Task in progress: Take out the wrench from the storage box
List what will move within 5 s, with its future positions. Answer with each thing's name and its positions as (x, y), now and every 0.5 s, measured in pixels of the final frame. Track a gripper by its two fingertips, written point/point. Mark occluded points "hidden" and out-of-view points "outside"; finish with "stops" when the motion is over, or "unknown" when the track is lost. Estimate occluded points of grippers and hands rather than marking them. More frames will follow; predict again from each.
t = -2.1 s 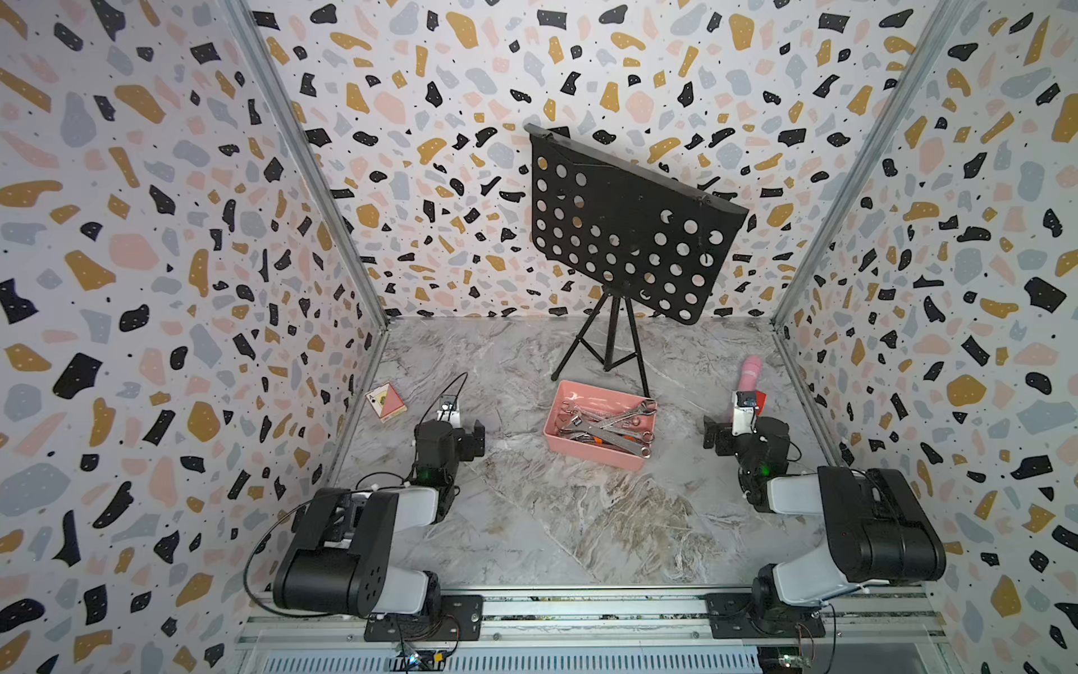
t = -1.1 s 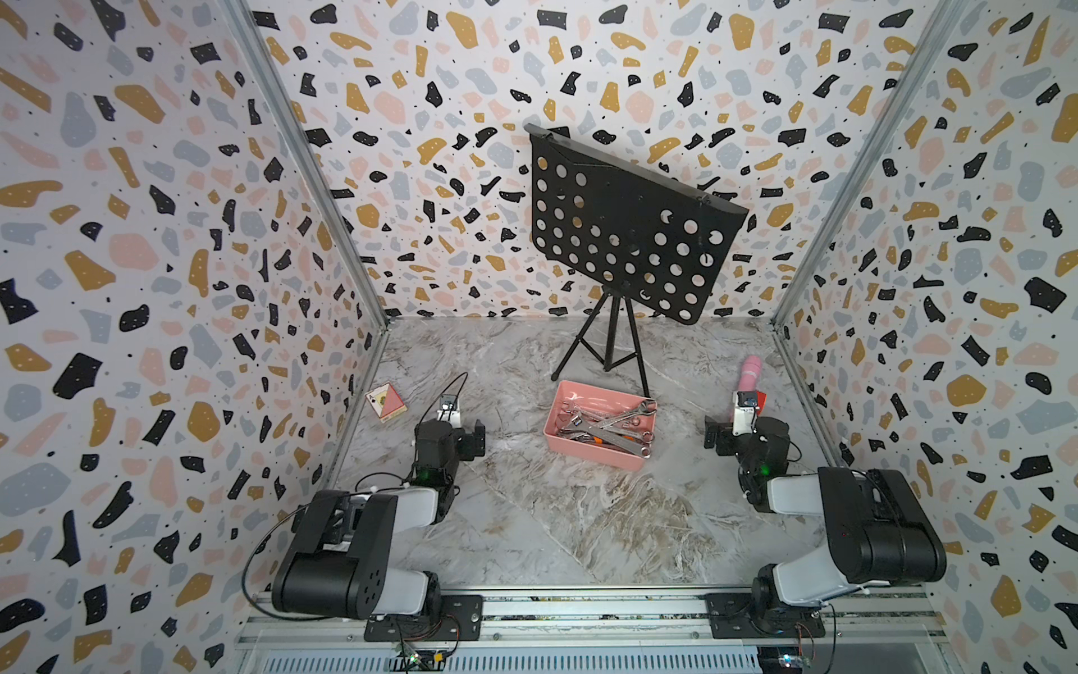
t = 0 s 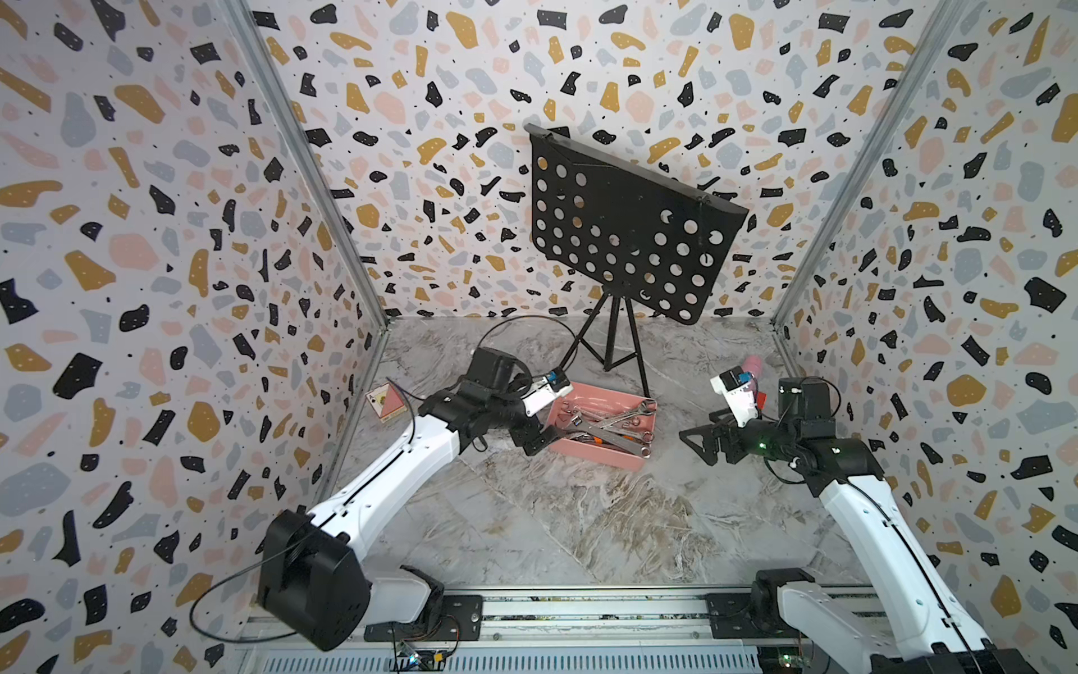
large silver adjustable wrench: (608, 435) (608, 435) (608, 435) (608, 435) (606, 435) (603, 428) (603, 426) (603, 425) (589, 415) (537, 431) (514, 460)
robot's left gripper: (547, 397)/(565, 435) (587, 403)/(591, 439) (595, 410)/(595, 441) (601, 415)/(600, 441) (607, 426)/(606, 442) (609, 427)/(608, 436) (609, 425)/(609, 431) (610, 425)/(610, 426) (609, 406)/(610, 408) (544, 410)/(545, 411) (521, 451)/(522, 451)
robot's right gripper: (681, 434)/(711, 417) (682, 453)/(712, 436) (683, 456)/(714, 439) (683, 456)/(714, 439) (682, 454)/(713, 438) (681, 454)/(712, 438) (682, 453)/(714, 438) (683, 453)/(715, 437) (683, 450)/(715, 435) (677, 444)/(708, 430) (676, 446)/(706, 433)

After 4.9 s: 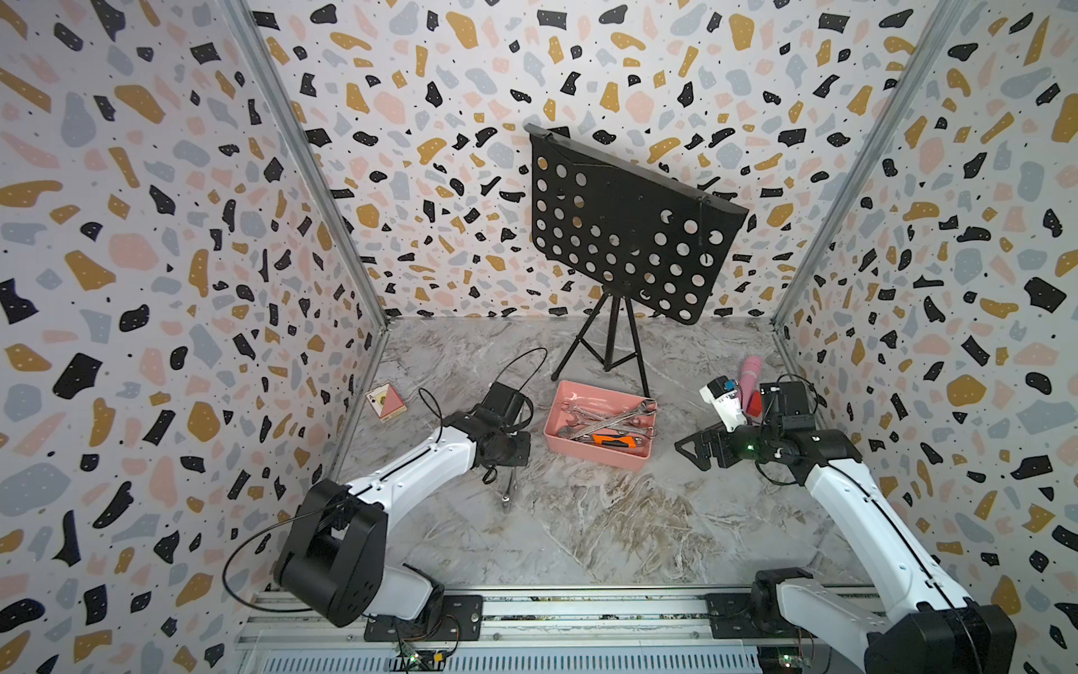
robot's left gripper: (519, 451)/(520, 451) (524, 452)/(525, 452) (523, 451)/(524, 450) (521, 449)/(525, 448) (512, 450)/(521, 449) (506, 451)/(520, 449) (543, 410)/(564, 420) (592, 413)/(607, 428) (597, 422)/(607, 434) stops

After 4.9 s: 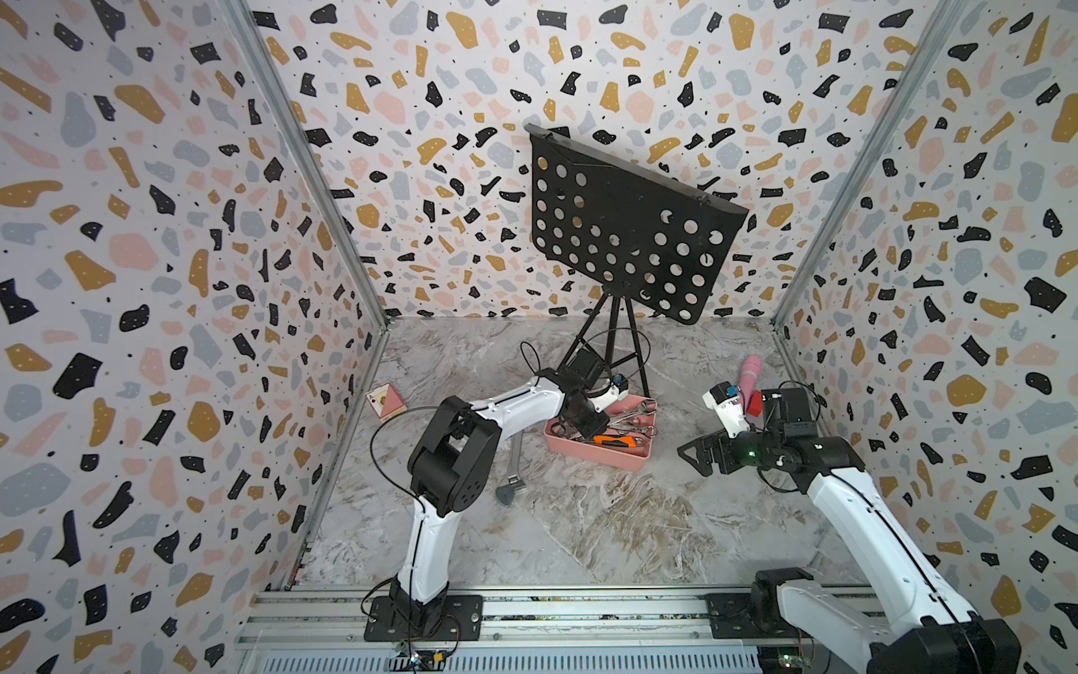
long silver combination wrench: (610, 421) (610, 421) (610, 420) (610, 420) (610, 420) (610, 420) (610, 420) (606, 411) (569, 422) (511, 448) (487, 460)
robot's left gripper: (600, 423)/(607, 431) (604, 424)/(608, 429) (604, 422)/(605, 422) (603, 421)/(603, 421) (602, 418)/(606, 423) (606, 413)/(613, 421) (609, 423)/(610, 424) (609, 417)/(610, 418) (580, 415)/(581, 416) (502, 449)/(504, 449) (491, 452)/(492, 452)

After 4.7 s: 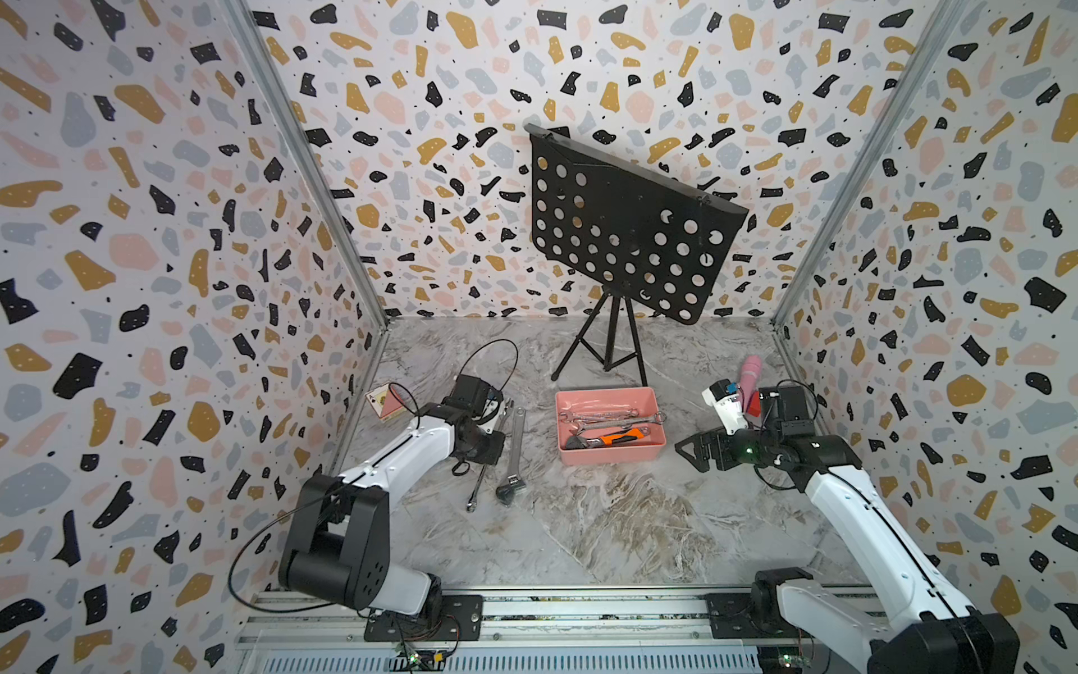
long silver combination wrench: (615, 423) (615, 423) (615, 423) (615, 423) (615, 423) (615, 423) (615, 423) (615, 421) (618, 418) (649, 414) (712, 432)
robot's left gripper: (493, 451)/(495, 451) (490, 453)/(491, 453) (487, 453)/(493, 452) (483, 453)/(495, 452) (485, 424)/(507, 422) (492, 427)/(526, 423) (494, 436)/(529, 431) stops
robot's right gripper: (676, 447)/(708, 436) (676, 447)/(708, 436) (676, 446)/(708, 436) (675, 446)/(707, 435) (650, 426)/(677, 407) (624, 427)/(639, 400) (621, 434)/(626, 413) (614, 432)/(615, 426) (618, 427)/(619, 420) (652, 415)/(656, 409) (702, 436)/(709, 433)

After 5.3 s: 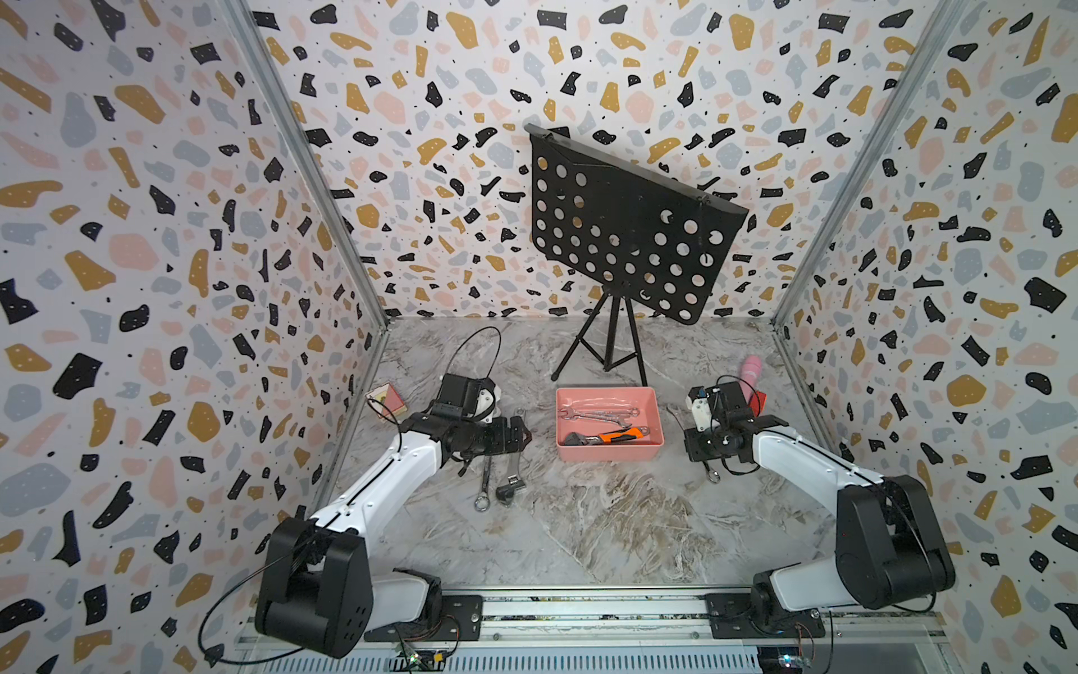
long silver combination wrench: (696, 445) (680, 447) (673, 449) stops
robot's right gripper: (688, 446)/(695, 445) (673, 450)/(680, 449) (666, 447)/(680, 448) (674, 414)/(691, 411) (619, 412)/(631, 398) (604, 431)/(612, 417) (601, 429)/(609, 414) (592, 428)/(601, 415) (592, 430)/(598, 420) stops

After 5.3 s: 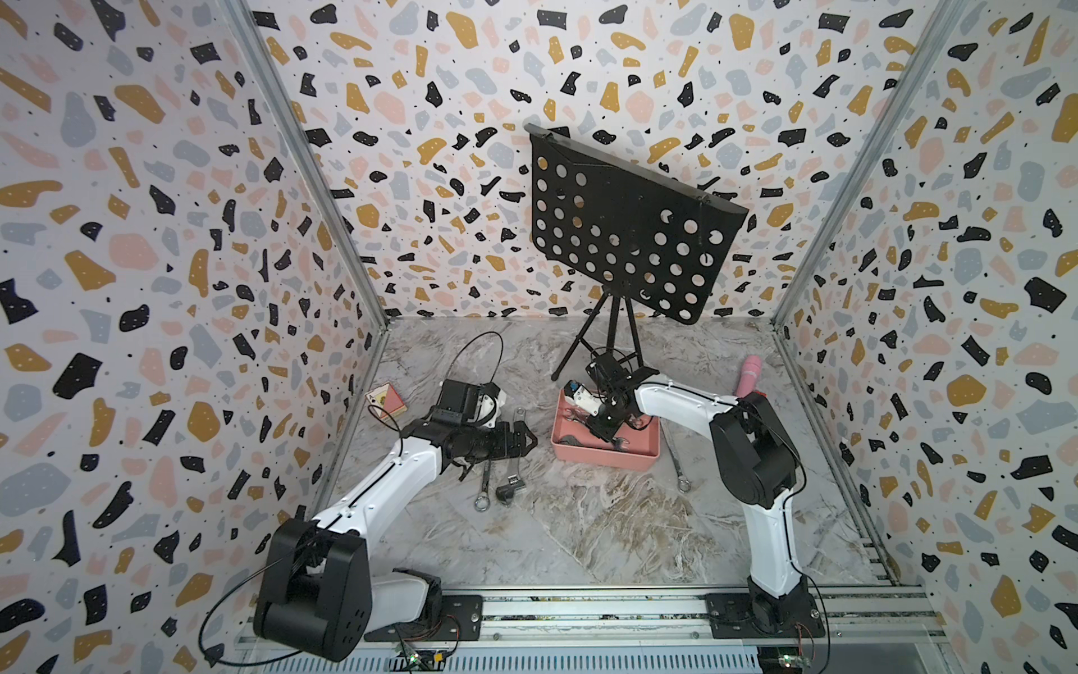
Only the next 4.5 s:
medium silver wrench: (595, 428) (600, 423) (638, 409) (700, 432) (697, 439) stops
robot's right gripper: (592, 432)/(596, 427) (596, 423)/(600, 418) (629, 404)/(634, 399) (698, 436)/(704, 433) (692, 448)/(698, 447) (685, 435)/(699, 432) (619, 417)/(628, 406) (604, 427)/(611, 413) (604, 429)/(611, 414) (597, 433)/(604, 418)

